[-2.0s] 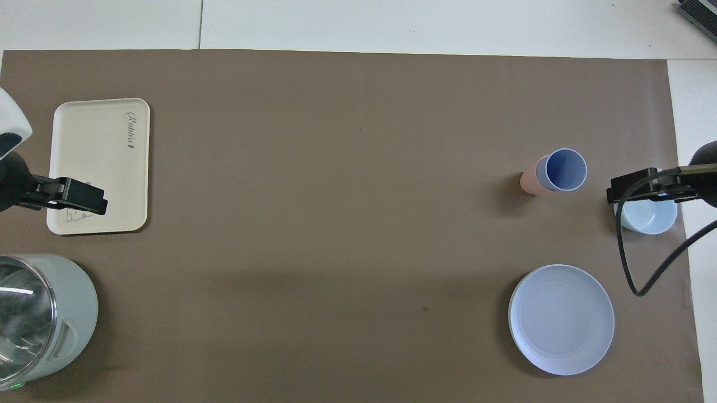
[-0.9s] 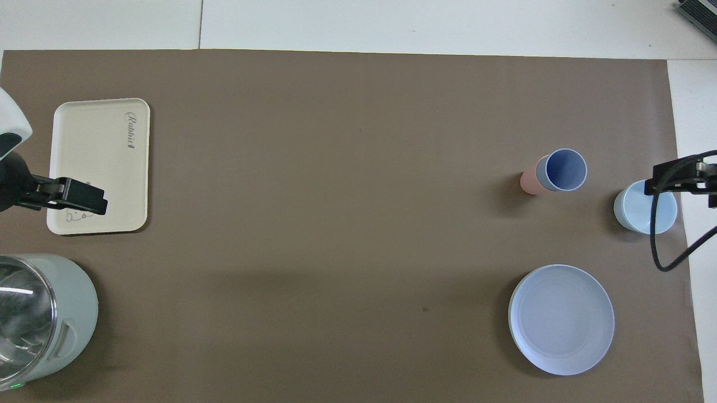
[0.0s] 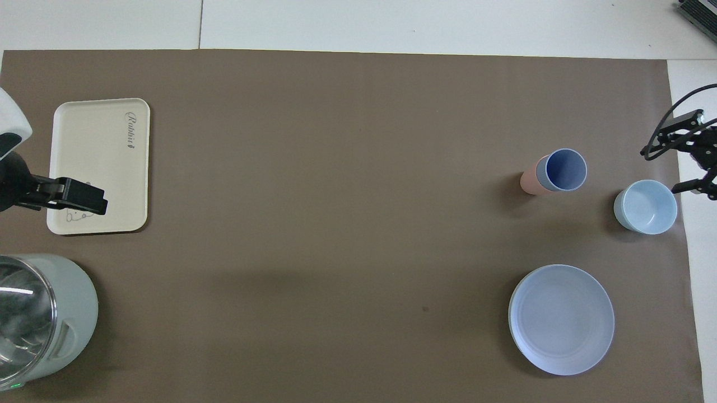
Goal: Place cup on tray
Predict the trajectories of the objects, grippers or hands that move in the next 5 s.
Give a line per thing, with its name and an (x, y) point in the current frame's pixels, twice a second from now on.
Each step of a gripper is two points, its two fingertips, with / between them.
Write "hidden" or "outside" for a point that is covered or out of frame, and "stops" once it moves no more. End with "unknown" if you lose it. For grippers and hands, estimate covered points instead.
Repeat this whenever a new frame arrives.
blue cup: (557, 172) (557, 172) (557, 172) (557, 172) (557, 172) (557, 172) (550, 176) (546, 173) (510, 161) (436, 161) (407, 169)
pink cup: (544, 178) (544, 178) (544, 178) (544, 178) (544, 178) (544, 178) (541, 179) (536, 176) (505, 167) (438, 167) (411, 173)
robot's left gripper: (99, 207)/(39, 203) (99, 207)/(39, 203) (99, 207)/(39, 203) (99, 207)/(39, 203) (99, 206)/(38, 203) (99, 196)/(38, 193) (99, 196)/(37, 192) (117, 185)/(59, 192) (184, 166)/(138, 190) (322, 182)/(278, 210) (384, 169)/(341, 198)
robot's right gripper: (675, 187)/(646, 152) (641, 175)/(619, 141) (603, 175)/(586, 142) (572, 184)/(559, 151) (553, 192)/(541, 158) (545, 195)/(534, 161) (536, 199)/(527, 164) (529, 195)/(522, 164) (494, 188)/(486, 155) (436, 194)/(428, 158) (410, 201)/(403, 164)

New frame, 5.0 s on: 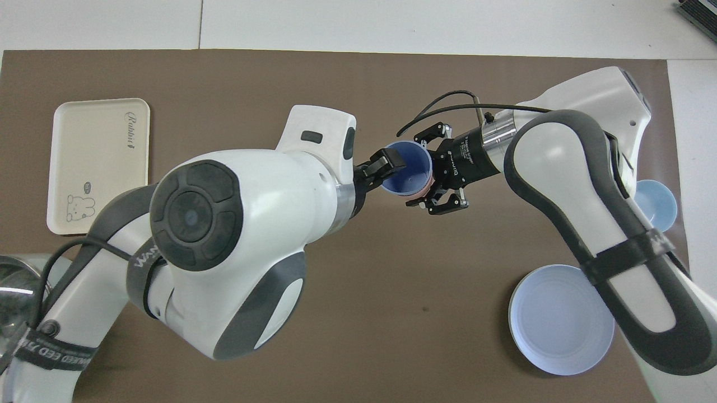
blue cup: (406, 169) (390, 168) (390, 162) (364, 150) (281, 134) (135, 159) (90, 167) (100, 176) stops
pink cup: (409, 174) (394, 173) (395, 171) (399, 166) (435, 151) (502, 153) (527, 170) (530, 179) (532, 183) (537, 182) (540, 181)
robot's left gripper: (388, 168)/(345, 197) (389, 168)/(370, 182) (374, 174)/(372, 175) (357, 168)/(355, 170) (258, 147)/(256, 149) (109, 167)/(107, 168) (68, 172)/(66, 173) (83, 180)/(80, 182) (97, 161)/(60, 169) (136, 172)/(86, 170) (171, 196)/(120, 195)
robot's right gripper: (409, 201)/(402, 164) (395, 197)/(390, 160) (397, 195)/(393, 157) (397, 195)/(393, 158) (431, 177)/(430, 140) (490, 177)/(491, 142) (512, 190)/(512, 158) (518, 196)/(518, 165) (516, 200)/(516, 169) (529, 202)/(528, 163) (546, 204)/(544, 165)

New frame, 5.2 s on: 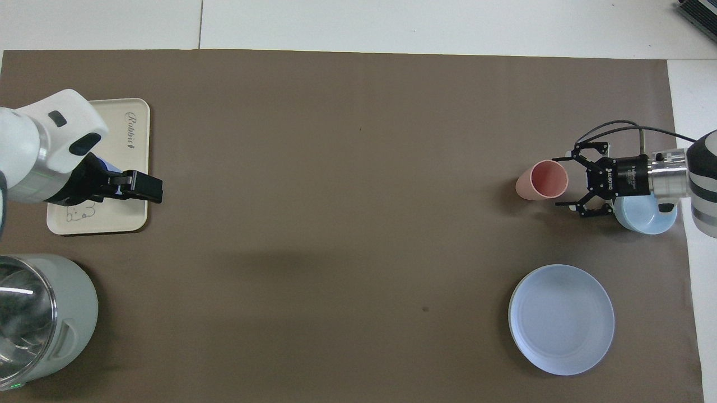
robot's left gripper: (157, 196)/(103, 195) (124, 205)/(66, 203) (107, 204)/(48, 203) (110, 207)/(51, 206) (110, 207)/(51, 206) (110, 207)/(51, 206) (101, 206)/(40, 205) (96, 199)/(34, 197) stops
robot's right gripper: (555, 201)/(552, 162) (577, 199)/(561, 161) (576, 195)/(539, 170) (570, 185)/(520, 177) (630, 174)/(573, 166) (665, 167)/(604, 158) (684, 171)/(617, 164) (676, 177)/(610, 171) (675, 178)/(610, 172) (677, 178)/(612, 172) (687, 181)/(621, 173)

